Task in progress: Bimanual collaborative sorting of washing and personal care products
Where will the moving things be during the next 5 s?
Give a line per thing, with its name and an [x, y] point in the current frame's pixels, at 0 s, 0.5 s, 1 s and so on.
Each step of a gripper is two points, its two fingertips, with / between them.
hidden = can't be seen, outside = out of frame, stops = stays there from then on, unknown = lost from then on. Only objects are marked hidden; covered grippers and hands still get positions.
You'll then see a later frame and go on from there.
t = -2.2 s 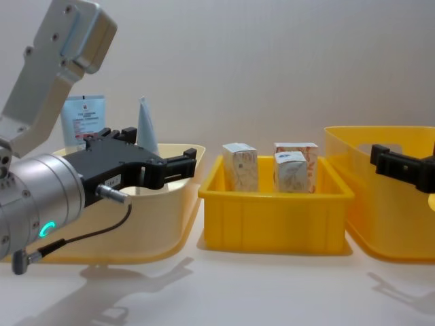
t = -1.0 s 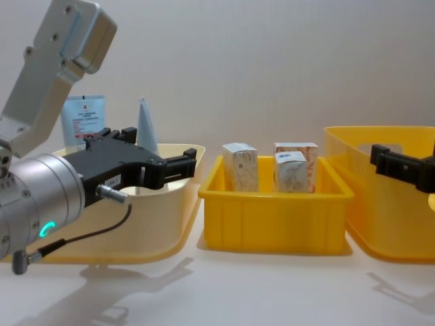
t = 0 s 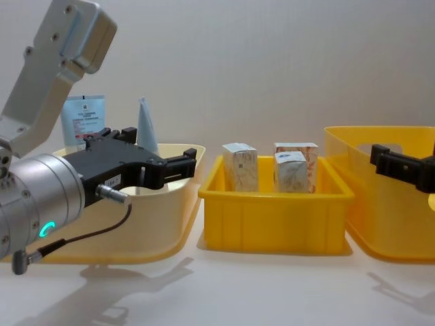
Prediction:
right gripper: [374, 156]/[434, 151] [369, 136]/[431, 133] [363, 115]/[427, 115] [358, 94]/[423, 97] [309, 113]/[372, 113] [261, 131]/[321, 129] [251, 141]/[311, 138] [262, 148]/[323, 143] [250, 155]/[312, 150] [250, 166]/[310, 161] [249, 168]/[308, 162]

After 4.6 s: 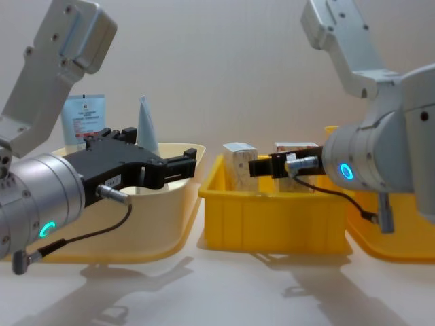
white carton with grey floral print and blue logo: [290, 193] [290, 193] [290, 193] [290, 193] [285, 192] [279, 159] [280, 79] [301, 10] [375, 0] [412, 42] hidden
right gripper: [251, 168]/[311, 163] [249, 167]/[307, 162] [249, 166]/[303, 161] [259, 162]/[298, 160] [264, 162]/[294, 159] [257, 130]/[288, 127] [261, 49]/[292, 48] [285, 0]/[315, 0] [360, 0]/[390, 0] [395, 16]/[427, 15] [394, 55]/[434, 54]

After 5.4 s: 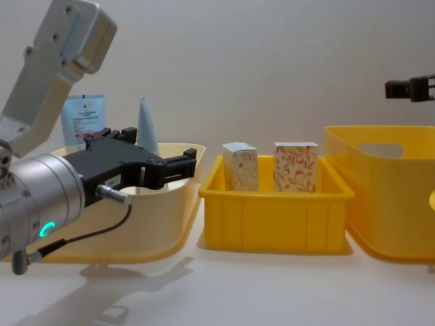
blue and white tube with red logo: [150, 168] [150, 168] [150, 168] [150, 168] [150, 168] [150, 168] [150, 168] [150, 168] [149, 168] [145, 167] [141, 166]
left gripper: [192, 162]/[131, 136] [192, 162]/[131, 136] [181, 147]/[124, 122] [173, 138]/[120, 115] [172, 141]/[122, 118] [172, 148]/[124, 124] [171, 154]/[124, 129] [171, 155]/[124, 130] [168, 154]/[126, 131] [163, 152]/[130, 134] [158, 149]/[134, 136]
right gripper: [387, 90]/[434, 90] [387, 98]/[434, 97] stops

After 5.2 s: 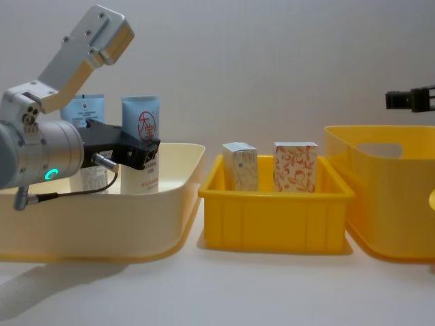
blue and white tube with red logo: [140, 166] [140, 166] [140, 166] [140, 166] [140, 166] [136, 163] [129, 135] [127, 119] [130, 95] [135, 163] [129, 169]
left gripper: [156, 148]/[135, 137] [156, 148]/[135, 137] [156, 148]/[135, 137] [156, 148]/[135, 137] [156, 148]/[135, 137] [155, 144]/[134, 134] [149, 117]/[130, 107] [146, 101]/[127, 92] [148, 74]/[130, 66] [158, 28]/[138, 22] [175, 1]/[156, 0]

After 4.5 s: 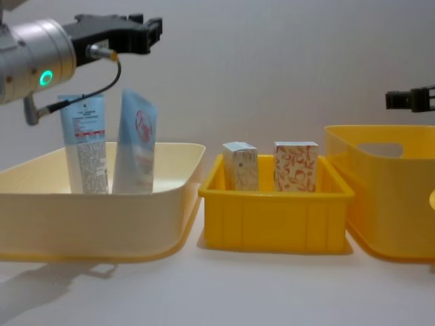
blue and white tube with red logo: [135, 163] [129, 169] [125, 169] [126, 169] [125, 169] [124, 169] [124, 169] [124, 169] [124, 169] [118, 169] [110, 168]
left gripper: [158, 28]/[138, 22] [175, 1]/[156, 0] [179, 0]/[156, 0] [191, 0]/[144, 0] [185, 11]/[141, 9] [171, 38]/[128, 35] [159, 77]/[116, 72] [143, 107]/[102, 101] [131, 119]/[94, 113] [120, 122]/[93, 117] [108, 122]/[95, 118]

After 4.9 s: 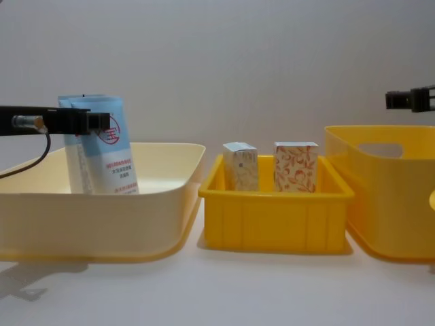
blue and white tube with red logo: [111, 168] [109, 168] [107, 168] [107, 168] [107, 168] [107, 160] [110, 105] [122, 48] [133, 19] [142, 15] [150, 16]
left gripper: [108, 122]/[95, 118] [106, 122]/[96, 119] [105, 122]/[97, 119] [105, 122]/[97, 119] [105, 122]/[97, 119] [107, 112]/[98, 110] [111, 56]/[102, 55] [119, 9]/[110, 8] [127, 0]/[119, 0] [136, 0]/[127, 0] [143, 0]/[135, 0]
right gripper: [388, 101]/[434, 100] [388, 101]/[434, 100] [388, 101]/[434, 100] [388, 101]/[434, 100] [388, 101]/[434, 100] [388, 101]/[434, 100] [388, 101]/[434, 100] [375, 95]/[432, 87] [334, 73]/[390, 61] [299, 67]/[353, 50] [268, 68]/[319, 48]

